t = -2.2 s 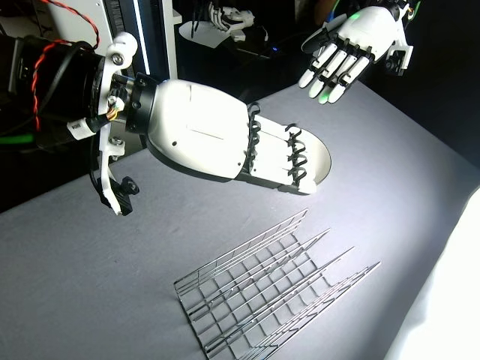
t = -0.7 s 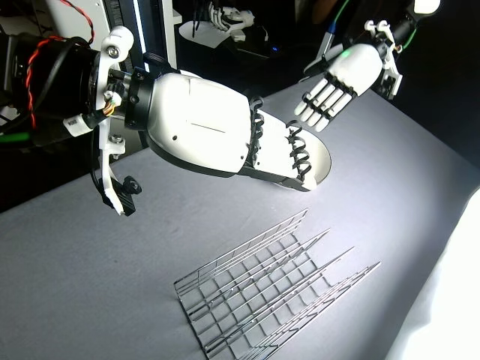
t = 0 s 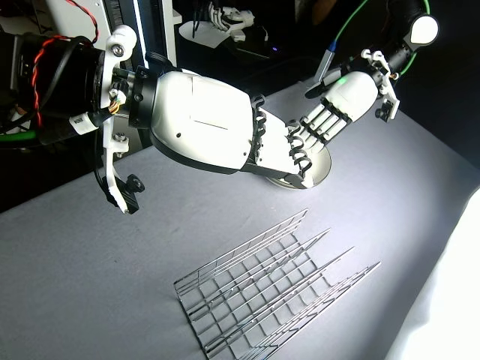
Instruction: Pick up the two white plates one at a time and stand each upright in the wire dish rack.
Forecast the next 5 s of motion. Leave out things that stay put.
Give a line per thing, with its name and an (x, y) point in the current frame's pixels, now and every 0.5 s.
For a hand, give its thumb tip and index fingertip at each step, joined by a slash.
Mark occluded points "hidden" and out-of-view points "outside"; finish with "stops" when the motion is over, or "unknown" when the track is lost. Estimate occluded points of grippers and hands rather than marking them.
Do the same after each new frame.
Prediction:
white plate: (295, 157) (295, 157) (295, 157) (294, 156) (287, 157) (275, 160) stops
left robot hand: (222, 110)/(304, 140) (222, 109)/(301, 138) (222, 109)/(300, 137) (219, 114)/(294, 138) (208, 133)/(281, 142) (195, 157)/(267, 143) (190, 173)/(260, 136) (185, 175)/(259, 139) (204, 181)/(269, 146) (223, 188)/(280, 152) (244, 180)/(286, 154)
right robot hand: (306, 95)/(289, 137) (312, 102)/(295, 145) (309, 102)/(292, 145) (307, 103)/(289, 145) (298, 108)/(281, 149) (286, 118)/(271, 156) stops

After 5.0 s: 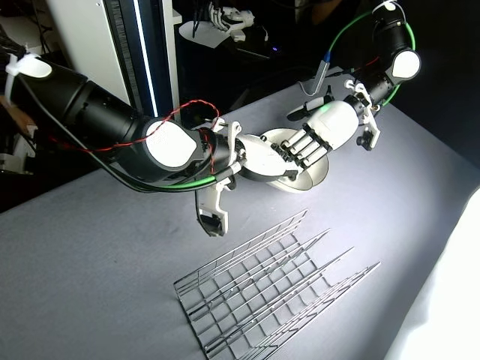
white plate: (275, 160) (275, 160) (275, 157) (278, 145) (286, 130) (296, 126) (310, 144) (325, 174) (328, 203) (301, 240) (283, 269)
left robot hand: (243, 181)/(286, 154) (257, 171)/(286, 152) (261, 164)/(285, 149) (265, 150)/(290, 134) (275, 130)/(302, 116) (283, 118)/(315, 109) (294, 130)/(332, 125) (308, 157)/(352, 157) (309, 189)/(356, 187) (291, 222)/(327, 234) (277, 245)/(309, 263)
right robot hand: (288, 117)/(273, 157) (287, 118)/(274, 157) (294, 114)/(288, 153) (320, 91)/(325, 137) (341, 72)/(359, 117) (348, 67)/(370, 111) (348, 68)/(369, 111) (348, 70)/(368, 112) (346, 68)/(367, 110) (346, 69)/(366, 110) (344, 70)/(363, 112)

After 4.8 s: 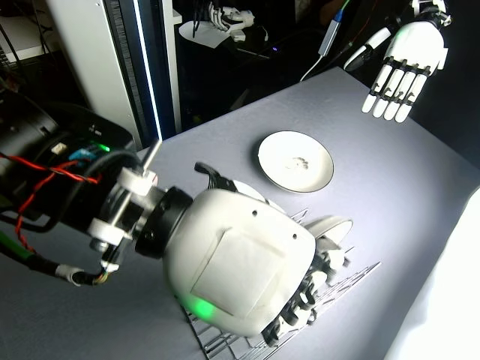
white plate: (287, 265) (274, 276) (268, 281) (266, 283) (264, 287) stops
white plate: (295, 161) (295, 161) (295, 161) (295, 161) (295, 161) (299, 160) (303, 158) (307, 157) stops
left robot hand: (280, 243)/(313, 260) (269, 251)/(298, 271) (269, 248)/(297, 278) (275, 215)/(335, 254) (280, 166)/(391, 210) (270, 156)/(372, 176) (255, 156)/(334, 145) (245, 157)/(304, 122) (251, 164)/(306, 132) (258, 171)/(308, 142) (266, 173)/(310, 149)
right robot hand: (345, 70)/(365, 112) (343, 71)/(361, 114) (331, 74)/(343, 118) (316, 85)/(325, 130) (303, 101)/(312, 145) (299, 107)/(309, 151) (297, 109)/(310, 155) stops

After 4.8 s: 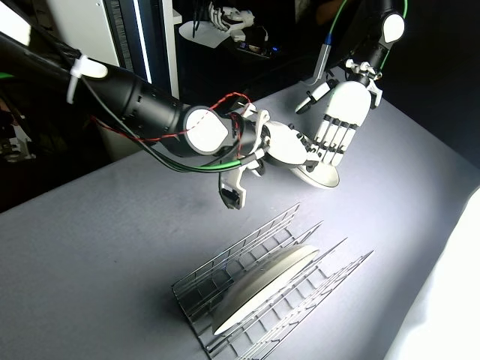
white plate: (307, 157) (308, 158) (308, 158) (307, 158) (305, 158) (302, 158) (300, 160) (300, 157) (300, 154) (295, 151) (292, 152)
left robot hand: (262, 175)/(309, 148) (271, 172)/(312, 150) (281, 168)/(315, 151) (286, 165)/(316, 151) (286, 163)/(312, 149) (285, 160)/(309, 146) (283, 160)/(307, 148) (281, 156)/(304, 143) (281, 146)/(302, 135) (273, 143)/(295, 133) (267, 145)/(289, 135)
right robot hand: (296, 112)/(311, 157) (297, 112)/(311, 157) (297, 112)/(311, 157) (296, 112)/(311, 157) (293, 112)/(309, 156) (290, 112)/(308, 155) (312, 106)/(329, 152) (328, 101)/(349, 147) (338, 96)/(361, 142) (324, 91)/(340, 138) (297, 97)/(308, 144)

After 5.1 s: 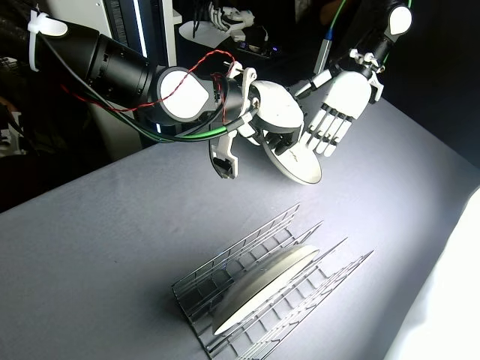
white plate: (292, 153) (291, 154) (291, 158) (292, 162) (293, 166) (292, 166) (292, 166) (296, 162) (301, 157) stops
left robot hand: (266, 146)/(289, 136) (262, 147)/(286, 138) (262, 142)/(298, 127) (263, 134)/(313, 113) (264, 126)/(329, 100) (259, 134)/(326, 110) (254, 142)/(324, 120) (252, 150)/(316, 132) (251, 159)/(307, 144) (256, 163)/(308, 146) (265, 163)/(309, 148)
right robot hand: (291, 100)/(301, 146) (285, 103)/(296, 150) (283, 102)/(292, 150) (282, 100)/(288, 149) (281, 97)/(284, 148) (285, 101)/(294, 151) (290, 104)/(304, 153) stops

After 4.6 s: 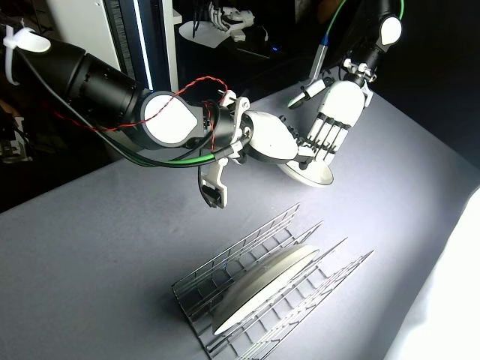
white plate: (301, 157) (301, 157) (301, 156) (301, 155) (299, 155) (289, 152) (286, 141) (294, 125) (315, 128) (322, 138) (313, 162)
left robot hand: (257, 164)/(308, 147) (267, 163)/(309, 148) (277, 163)/(310, 148) (287, 163)/(311, 149) (283, 160)/(308, 147) (276, 153)/(300, 140) (273, 135)/(299, 124) (280, 116)/(309, 107) (297, 112)/(335, 106) (302, 120)/(343, 116) (296, 145)/(335, 142)
right robot hand: (289, 106)/(302, 152) (289, 106)/(302, 152) (289, 106)/(303, 152) (289, 106)/(303, 152) (292, 103)/(307, 150) (313, 97)/(333, 146) (331, 91)/(355, 138) (337, 89)/(363, 137) stops

